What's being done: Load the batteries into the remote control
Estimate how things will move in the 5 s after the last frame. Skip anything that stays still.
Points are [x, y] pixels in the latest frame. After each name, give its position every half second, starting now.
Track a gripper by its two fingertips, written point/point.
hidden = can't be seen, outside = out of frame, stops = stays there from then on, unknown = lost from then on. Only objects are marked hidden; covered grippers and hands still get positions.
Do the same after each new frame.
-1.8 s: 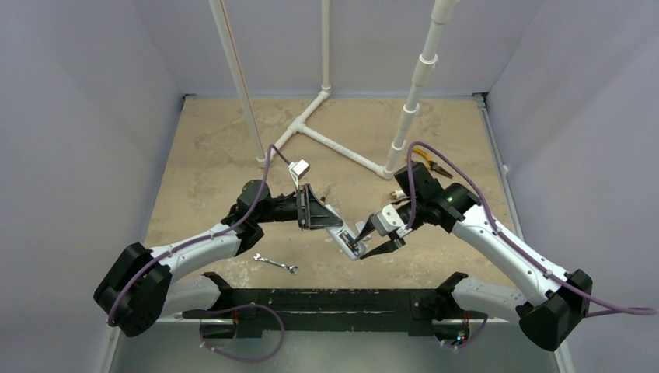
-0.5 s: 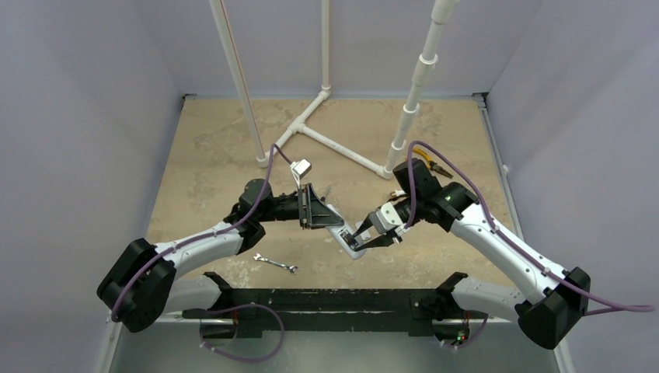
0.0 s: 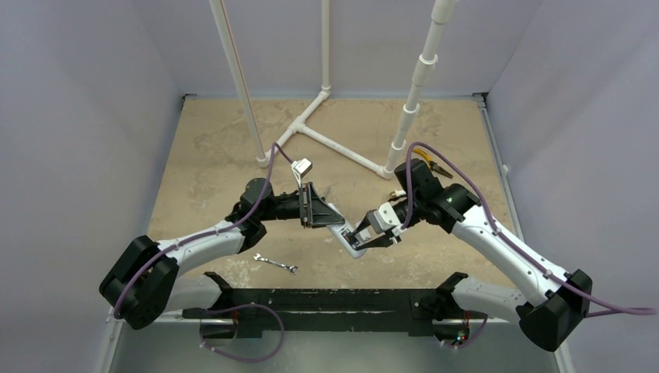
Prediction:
white remote control: [344, 231] [344, 231] [344, 231] [344, 231] [344, 230] [344, 229] [345, 228] [343, 227] [331, 222] [315, 214] [314, 213]
robot's left gripper: [344, 221]/[345, 220] [345, 221]/[345, 219] [345, 221]/[346, 220] [345, 221]/[346, 220] [345, 221]/[346, 220] [345, 219]/[346, 217] [345, 219]/[345, 218] [344, 217]/[346, 216] [331, 215]/[334, 215] [307, 200]/[310, 200] [310, 203]/[313, 203]
robot's right gripper: [355, 248]/[350, 236] [358, 248]/[352, 235] [356, 250]/[350, 239] [353, 250]/[348, 241] [352, 249]/[347, 240] [350, 245]/[346, 238] [347, 241]/[346, 239] [349, 231]/[348, 227] [369, 179]/[375, 176] [354, 219]/[376, 215] [354, 230]/[370, 225]

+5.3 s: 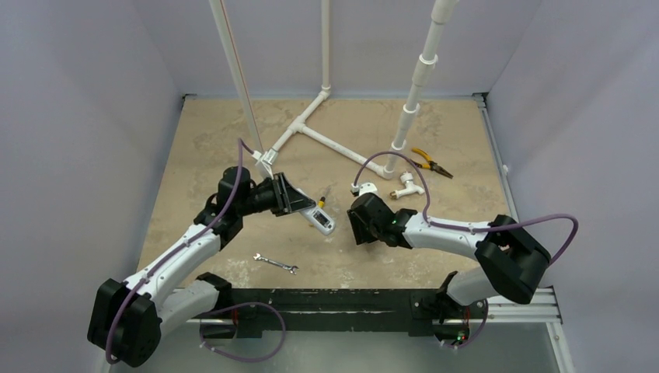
small white battery cover: hidden hidden hidden [362, 225] [360, 206] hidden [373, 156] hidden hidden hidden [372, 150]
robot's right gripper: [357, 234]/[370, 229] [359, 233]/[368, 230] [360, 234]/[367, 231] [365, 229]/[371, 226] [363, 213]/[369, 208] [341, 218]/[345, 211] [337, 219]/[339, 217] [362, 188]/[370, 183] [360, 185]/[374, 181] [343, 142]/[363, 141] [372, 141]/[389, 148]

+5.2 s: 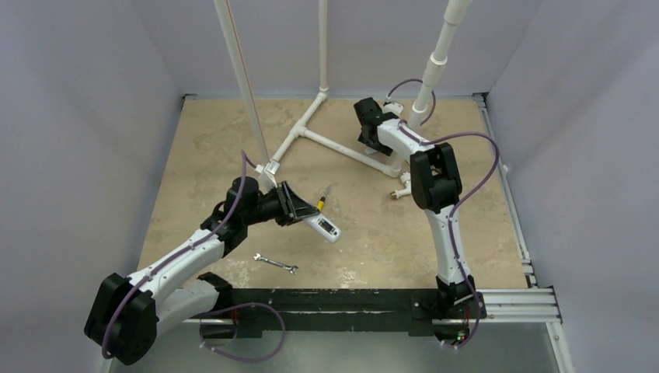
robot's right gripper: [372, 142]/[390, 150] [377, 147]/[385, 151] [369, 141]/[375, 142] [355, 128]/[369, 127] [363, 141]/[378, 143] [365, 145]/[376, 147] [366, 144]/[377, 147] [368, 143]/[373, 144] [366, 127]/[369, 127] [364, 138]/[372, 138] [369, 143]/[375, 143]

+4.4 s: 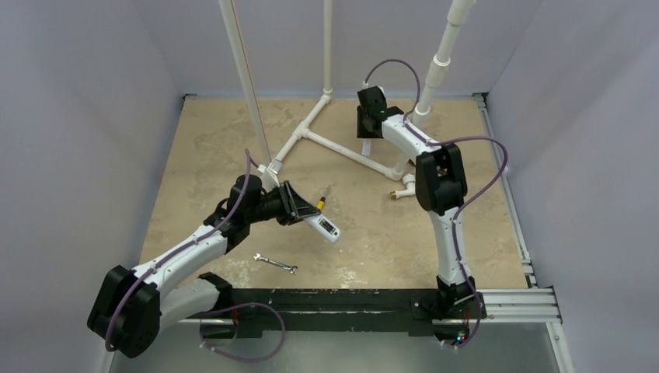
robot's left gripper: [316, 212]/[319, 210] [316, 212]/[319, 210] [316, 213]/[319, 211] [316, 213]/[319, 211] [314, 212]/[317, 210] [309, 213]/[312, 211] stops
robot's right gripper: [363, 134]/[371, 134] [369, 143]/[376, 143] [366, 141]/[367, 141] [357, 131]/[358, 130] [333, 153]/[334, 152] [359, 196]/[361, 195] [368, 220]/[369, 219] [367, 221]/[368, 220] [371, 216]/[372, 215] [377, 206]/[378, 206] [383, 203]/[385, 203]

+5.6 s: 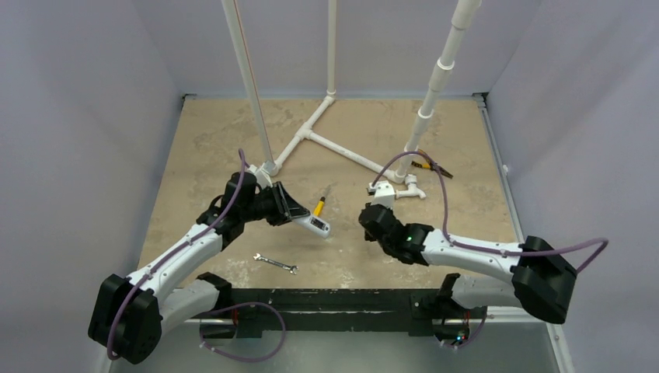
small white battery cover: hidden [370, 235] [371, 235] hidden hidden hidden hidden hidden hidden [386, 238] [378, 237]
robot's right gripper: [367, 221]/[369, 221] [360, 225]/[362, 226] [352, 221]/[371, 216] [366, 234]/[376, 230] [362, 231]/[369, 228] [355, 228]/[368, 224] [358, 227]/[366, 226] [361, 226]/[365, 226] [368, 232]/[371, 232] [373, 229]/[376, 229] [375, 223]/[377, 223]

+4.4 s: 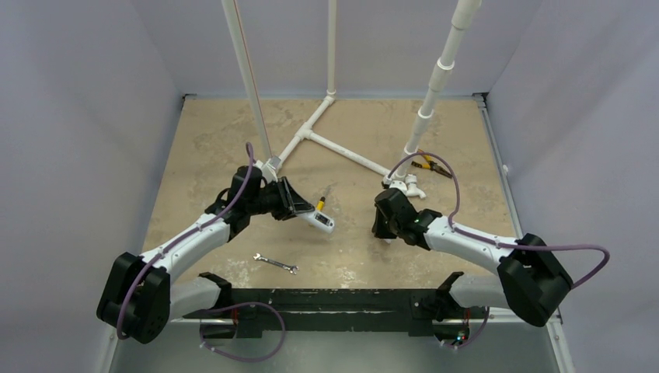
small white battery cover: [387, 238] [379, 237] [377, 233] [377, 233] [376, 233] [374, 233] [370, 232] [368, 231] [371, 234] [373, 237] hidden
robot's right gripper: [373, 229]/[376, 229] [375, 224]/[377, 224] [376, 218]/[377, 218] [379, 224]/[388, 224] [373, 229]/[384, 229] [368, 228]/[372, 227] [366, 228]/[373, 227] [369, 234]/[377, 232] [366, 236]/[376, 233] stops

